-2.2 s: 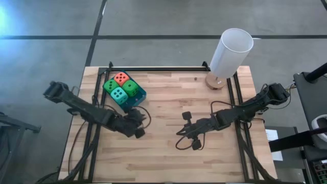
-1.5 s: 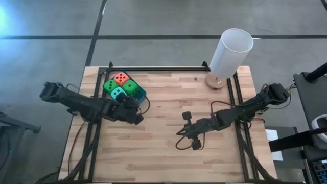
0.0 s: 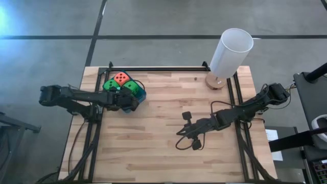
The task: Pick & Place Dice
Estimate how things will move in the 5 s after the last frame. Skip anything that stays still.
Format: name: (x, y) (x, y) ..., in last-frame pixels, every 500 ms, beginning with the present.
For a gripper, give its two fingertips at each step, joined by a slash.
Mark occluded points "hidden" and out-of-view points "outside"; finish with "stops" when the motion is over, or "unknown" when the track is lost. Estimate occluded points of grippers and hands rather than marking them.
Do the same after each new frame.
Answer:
robot's left gripper: (128, 94)/(130, 96) (126, 93)/(130, 95) (131, 94)/(135, 97) (138, 100)/(141, 105) stops
robot's right gripper: (177, 134)/(177, 134) (177, 134)/(177, 134) (183, 132)/(183, 132) (194, 142)/(194, 142) (199, 144)/(199, 144) (199, 143)/(199, 143) (198, 142)/(198, 142) (197, 141)/(197, 141) (192, 138)/(192, 138) (188, 138)/(188, 138) (193, 143)/(193, 143)

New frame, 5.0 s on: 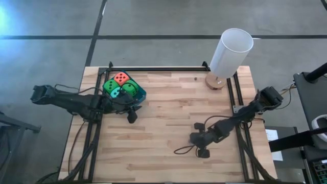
robot's right gripper: (193, 143)/(193, 143) (190, 142)/(190, 142) (184, 136)/(184, 136) (181, 128)/(181, 128) (182, 125)/(182, 125) (182, 123)/(182, 123) (182, 123)/(182, 123) (180, 124)/(180, 124) (175, 125)/(175, 125) (167, 128)/(167, 128) (168, 126)/(168, 126)

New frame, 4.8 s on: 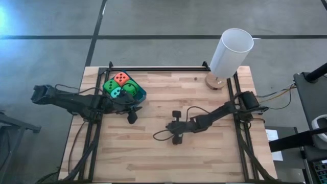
robot's left gripper: (140, 103)/(142, 107) (141, 103)/(143, 108) (142, 103)/(144, 108) (151, 111)/(152, 116) (161, 113)/(162, 118) (165, 114)/(165, 120) (164, 115)/(165, 120) (164, 115)/(164, 120) (164, 115)/(164, 120) (169, 118)/(170, 123) (174, 123)/(175, 127)
robot's right gripper: (166, 127)/(166, 127) (170, 126)/(170, 126) (176, 128)/(176, 128) (181, 125)/(181, 125) (187, 123)/(187, 123) (183, 121)/(183, 121) (178, 122)/(178, 122) (173, 122)/(173, 122) (177, 120)/(177, 120) (183, 122)/(183, 122) (184, 122)/(184, 122)

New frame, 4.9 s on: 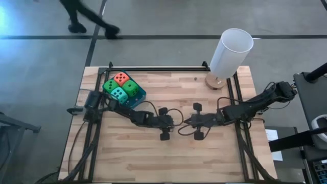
robot's left gripper: (174, 123)/(174, 127) (173, 122)/(174, 127) (173, 123)/(174, 127) (173, 125)/(173, 126) (173, 122)/(173, 124) (158, 104)/(159, 106) (137, 95)/(138, 96) (132, 93)/(133, 94) (131, 94)/(133, 95) stops

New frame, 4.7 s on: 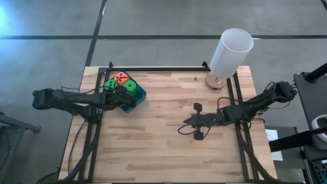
robot's left gripper: (128, 93)/(130, 94) (129, 95)/(131, 96) (129, 95)/(132, 97) (128, 93)/(132, 96) (131, 95)/(135, 97) (136, 97)/(139, 100) stops
robot's right gripper: (184, 122)/(184, 122) (184, 122)/(184, 122) (184, 122)/(184, 122) (184, 122)/(184, 122) (184, 114)/(184, 114) (190, 94)/(190, 94) (193, 84)/(193, 84) (194, 79)/(194, 79) (197, 78)/(197, 78) (194, 79)/(194, 79) (187, 83)/(187, 83)

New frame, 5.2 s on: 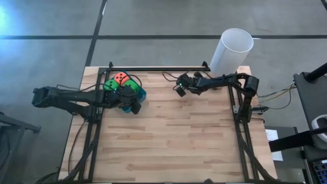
robot's right gripper: (187, 82)/(187, 82) (191, 80)/(191, 80) (191, 81)/(191, 81) (189, 82)/(189, 82) (185, 84)/(185, 84) (180, 90)/(180, 90) (176, 93)/(176, 93) (179, 84)/(179, 84) (179, 85)/(179, 85) (177, 89)/(177, 89) (177, 90)/(177, 90)

